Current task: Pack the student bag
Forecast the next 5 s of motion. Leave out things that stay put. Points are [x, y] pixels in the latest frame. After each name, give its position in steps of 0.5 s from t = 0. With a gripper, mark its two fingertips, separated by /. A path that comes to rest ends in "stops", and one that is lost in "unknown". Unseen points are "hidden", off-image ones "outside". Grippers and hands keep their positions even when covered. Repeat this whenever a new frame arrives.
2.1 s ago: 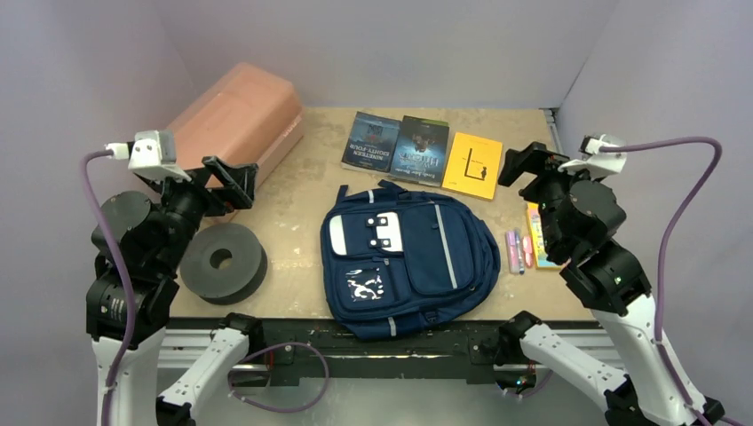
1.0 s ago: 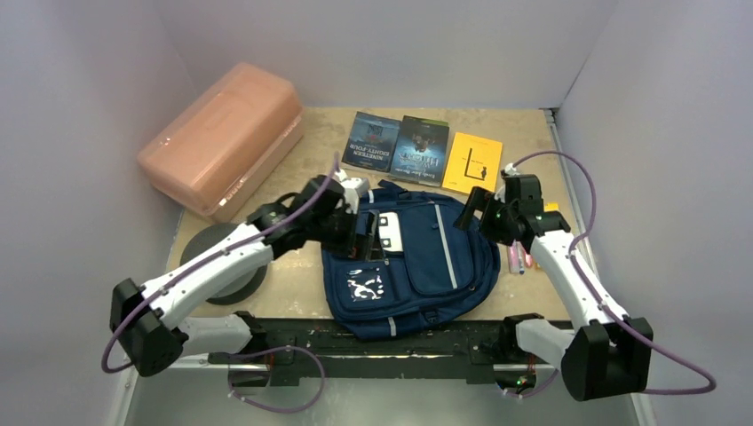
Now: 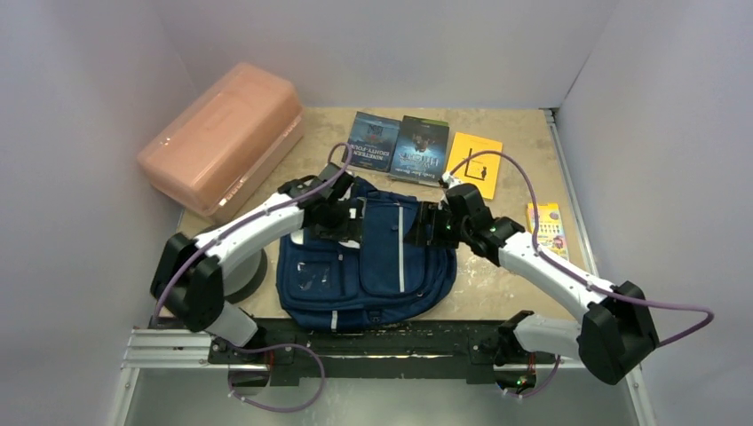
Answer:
robot's left gripper: [329, 239]/[360, 241] [297, 249]/[330, 245] [310, 247]/[326, 241] [316, 254]/[329, 249] [317, 255]/[329, 250] [318, 255]/[329, 250] [319, 255]/[330, 250] [321, 254]/[331, 250] stops
robot's right gripper: [406, 238]/[428, 240] [364, 243]/[377, 235] [333, 250]/[339, 246] [335, 249]/[344, 245] [329, 251]/[337, 249] [327, 266]/[334, 262] [335, 265]/[343, 251] [337, 284]/[338, 256] [331, 274]/[331, 265] [336, 263]/[336, 263] [337, 284]/[337, 284]

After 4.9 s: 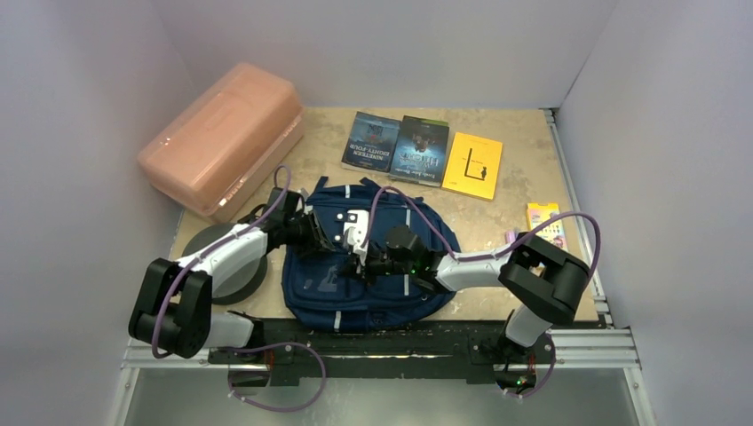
robot's left gripper: [325, 254]/[333, 250] [327, 253]/[334, 249] [327, 253]/[333, 249] [327, 253]/[333, 250] [327, 254]/[334, 250] [334, 253]/[336, 252] [336, 253]/[338, 251] [310, 256]/[331, 247] [314, 239]/[336, 237] [317, 247]/[338, 247] [316, 249]/[338, 249]
robot's right gripper: [337, 274]/[337, 274] [352, 298]/[353, 284] [338, 270]/[337, 250] [337, 274]/[335, 263] [337, 275]/[336, 267] [338, 279]/[338, 278] [351, 311]/[349, 299] [397, 221]/[424, 212] [504, 224]/[523, 248] [508, 235]/[524, 250] [496, 236]/[513, 249]

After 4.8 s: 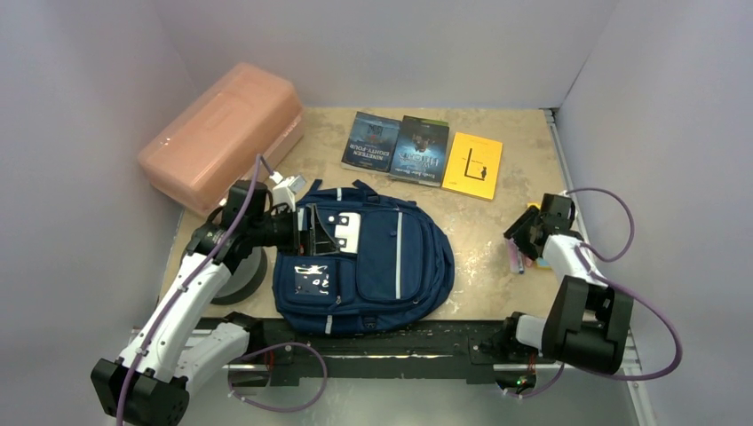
pink highlighter: [512, 252] [504, 253] [495, 253] [482, 240] [442, 225] [392, 232] [365, 243] [345, 232] [331, 210] [347, 195] [382, 185]
robot's left gripper: [317, 248]/[338, 249] [315, 249]/[337, 249] [312, 253]/[334, 253] [317, 256]/[337, 254] [361, 259]/[380, 252] [365, 239]/[380, 235] [363, 242]/[371, 240] [347, 235]/[350, 233] [336, 202]/[337, 201] [337, 197]/[337, 196] [319, 219]/[335, 203]
robot's right gripper: [507, 235]/[520, 248] [495, 232]/[511, 243] [488, 238]/[498, 242] [485, 227]/[492, 230] [445, 198]/[451, 200] [385, 214]/[390, 216] [358, 221]/[364, 223] [352, 215]/[380, 216] [340, 234]/[346, 238] [338, 226]/[337, 228] [357, 217]/[357, 217]

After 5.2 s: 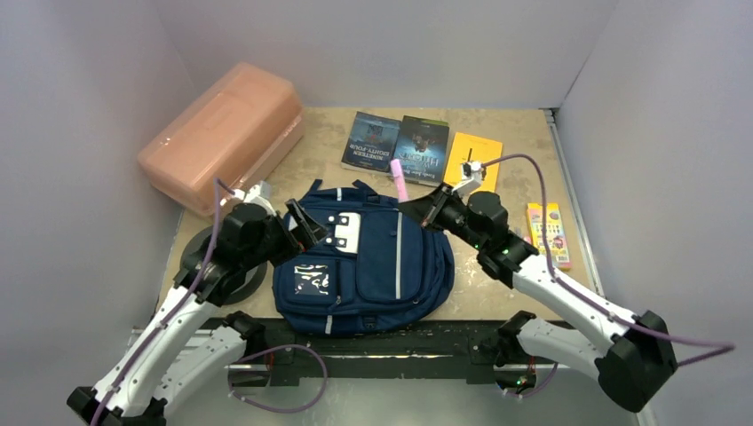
pink highlighter: [400, 184] [406, 212] [391, 221] [381, 241] [364, 276] [338, 266] [327, 267] [316, 266] [311, 265] hidden hidden
robot's left gripper: [302, 247]/[329, 232] [323, 280]/[337, 280] [330, 281]/[338, 281] [330, 280]/[331, 280] [329, 268]/[330, 268] [329, 269]/[331, 269] [329, 270]/[330, 270] [329, 271]/[330, 271] [327, 270]/[328, 270] [323, 271]/[335, 271] [323, 258]/[354, 263]
robot's right gripper: [399, 207]/[400, 207] [414, 232]/[415, 232] [403, 241]/[404, 241] [394, 256]/[395, 256] [385, 291]/[386, 291] [344, 270]/[346, 269] [354, 263]/[360, 262] [338, 276]/[339, 276] [333, 257]/[337, 257] [413, 213]/[435, 214] [514, 217]/[535, 239]

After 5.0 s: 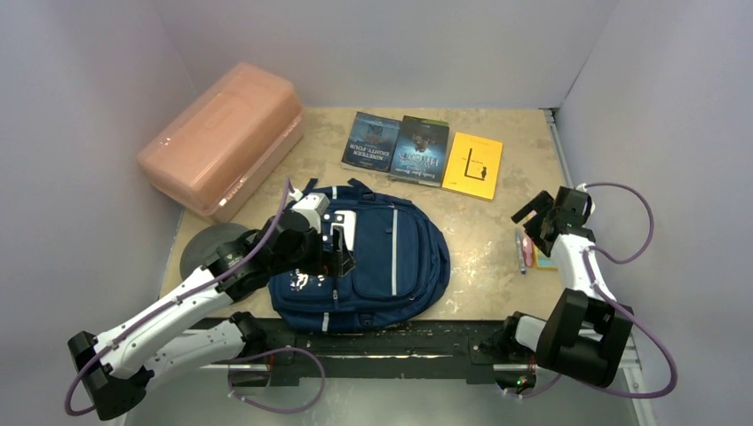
slim pen with lavender cap: [520, 251] [520, 251] [513, 248] [505, 244] [492, 235] [451, 225] [382, 232] [348, 253] [337, 257] [325, 247] [324, 242]
robot's left gripper: [324, 258]/[354, 264] [325, 260]/[353, 272] [326, 261]/[353, 274] [327, 262]/[354, 274] [324, 260]/[352, 271] [329, 254]/[355, 252] [347, 247]/[364, 235] [340, 245]/[350, 237] [332, 237]/[334, 235] [318, 230]/[320, 228] [318, 225]/[320, 222]
robot's right gripper: [515, 218]/[535, 241] [513, 230]/[532, 254] [505, 234]/[522, 256] [487, 236]/[502, 250] [498, 243]/[498, 243] [460, 212]/[460, 212] [378, 239]/[379, 239] [349, 254]/[350, 253] [338, 260]/[341, 257] [339, 265]/[347, 266] [340, 259]/[341, 261]

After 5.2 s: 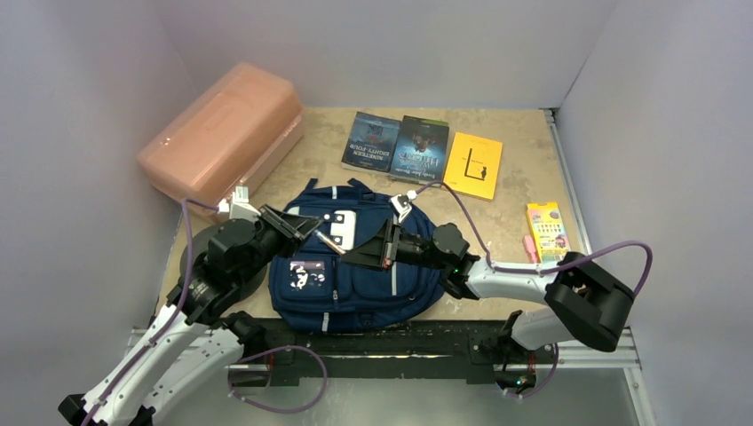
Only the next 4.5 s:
slim pen with lavender cap: [326, 240] [355, 217] [374, 262] [357, 283] [334, 272] [331, 272] [331, 272] [324, 273] [318, 273] [313, 273]
robot's left gripper: [319, 221]/[321, 219] [306, 253]/[325, 232] [284, 251]/[320, 240] [281, 260]/[314, 244] [286, 271]/[317, 255] stops
robot's right gripper: [341, 258]/[341, 258] [370, 237]/[370, 237] [392, 272]/[393, 271] [374, 288]/[375, 288] [346, 275]/[351, 272] [354, 270]/[363, 262] [356, 275]/[360, 268] [341, 271]/[341, 269] [341, 269]/[344, 265] [339, 278]/[340, 276]

